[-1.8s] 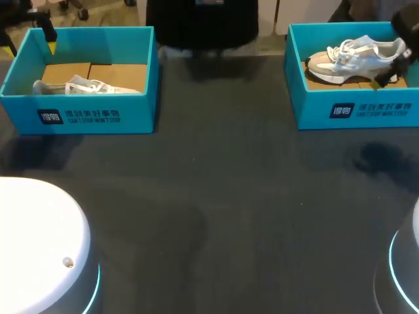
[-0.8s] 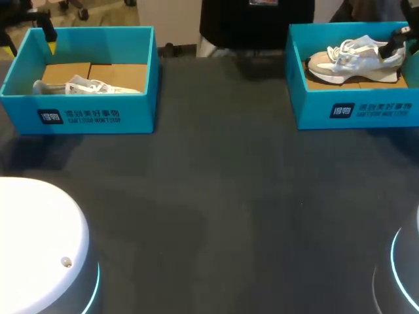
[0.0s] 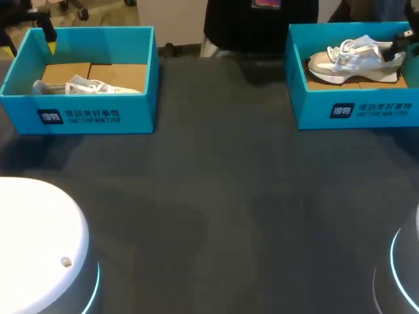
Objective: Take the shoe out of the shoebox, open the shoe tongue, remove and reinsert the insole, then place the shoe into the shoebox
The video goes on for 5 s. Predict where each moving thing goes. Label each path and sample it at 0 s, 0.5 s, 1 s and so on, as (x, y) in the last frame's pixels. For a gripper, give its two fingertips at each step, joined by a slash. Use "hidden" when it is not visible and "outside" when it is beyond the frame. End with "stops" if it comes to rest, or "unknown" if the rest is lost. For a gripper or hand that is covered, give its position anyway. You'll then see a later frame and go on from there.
white and beige sneaker: (357, 61) (357, 61) (357, 61) (357, 61) (357, 61) (357, 61) (357, 61) (357, 60) (358, 57) (358, 54) (354, 44)
robot's right gripper: (383, 63)/(411, 55) (393, 46)/outside (389, 38)/outside (387, 38)/(418, 37) (389, 38)/(411, 38) (394, 44)/(408, 43) (397, 49)/(410, 48) (395, 56)/(409, 54) (396, 60)/(405, 59) (398, 57)/(402, 56) (399, 45)/(403, 45)

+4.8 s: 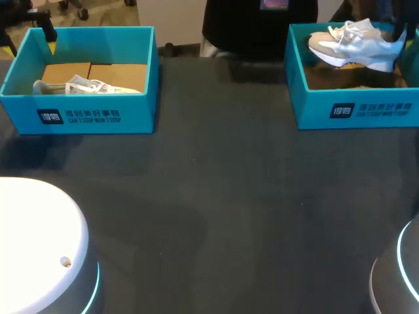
white and beige sneaker: (357, 47) (350, 39) (344, 36) (338, 35) (331, 40) (324, 46) (316, 53) (306, 58) (295, 69) (288, 79) (283, 88)
robot's right gripper: (399, 49)/(403, 49) (396, 42)/(400, 42) (394, 37)/(398, 37) (390, 37)/(395, 36) (386, 41)/(391, 40) (381, 46)/(386, 46) (377, 51)/(381, 50) (369, 55)/(374, 54) (357, 67)/(362, 66) (357, 67)/(362, 66) (350, 79)/(355, 78)

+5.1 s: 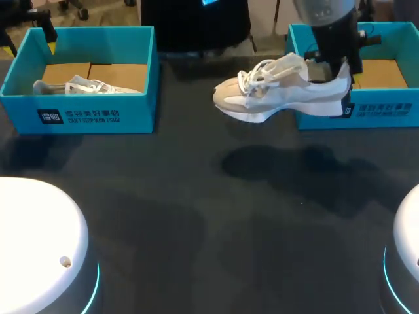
white and beige sneaker: (282, 90) (264, 106) (263, 119) (261, 131) (254, 150) (246, 171) (241, 178) (237, 186) stops
robot's right gripper: (348, 84)/(354, 83) (333, 103)/(338, 103) (332, 119)/(337, 119) (334, 120)/(339, 120) (319, 150)/(324, 150) (309, 173)/(313, 172) (297, 184)/(302, 184) (288, 186)/(303, 185) (279, 176)/(315, 166) (284, 172)/(313, 148) (293, 178)/(306, 146)

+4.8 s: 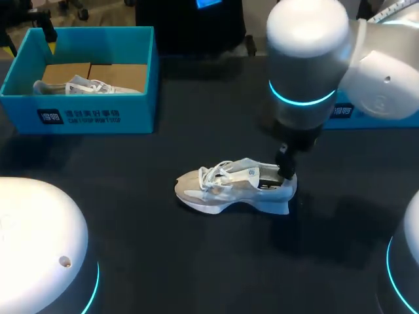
robot's right gripper: (290, 176)/(309, 146) (298, 176)/(300, 144) (322, 180)/(314, 148) (342, 188)/(336, 158) (338, 194)/(333, 165) (333, 201)/(329, 172) (326, 201)/(323, 172) (299, 203)/(299, 175) (281, 208)/(282, 180) (268, 206)/(268, 179) (267, 205)/(266, 180)

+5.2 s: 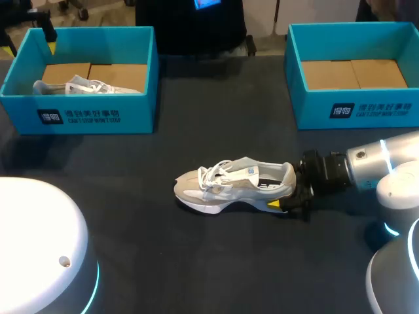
robot's left gripper: (51, 52)/(16, 55) (69, 54)/(33, 64) (107, 71)/(79, 90) (107, 73)/(96, 96) (125, 80)/(134, 103) (134, 89)/(160, 104) (154, 105)/(188, 112) (181, 115)/(215, 123) (202, 123)/(237, 129) (216, 136)/(253, 141) (224, 153)/(259, 161)

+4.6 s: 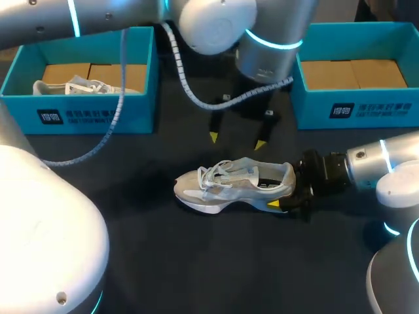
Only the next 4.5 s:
robot's left gripper: (217, 140)/(253, 145) (226, 157)/(261, 165) (230, 169)/(264, 175) (231, 171)/(263, 177) (219, 172)/(249, 179) (225, 172)/(233, 174) (215, 166)/(216, 166) (189, 165)/(204, 170) (168, 173)/(186, 180) (162, 173)/(193, 185)

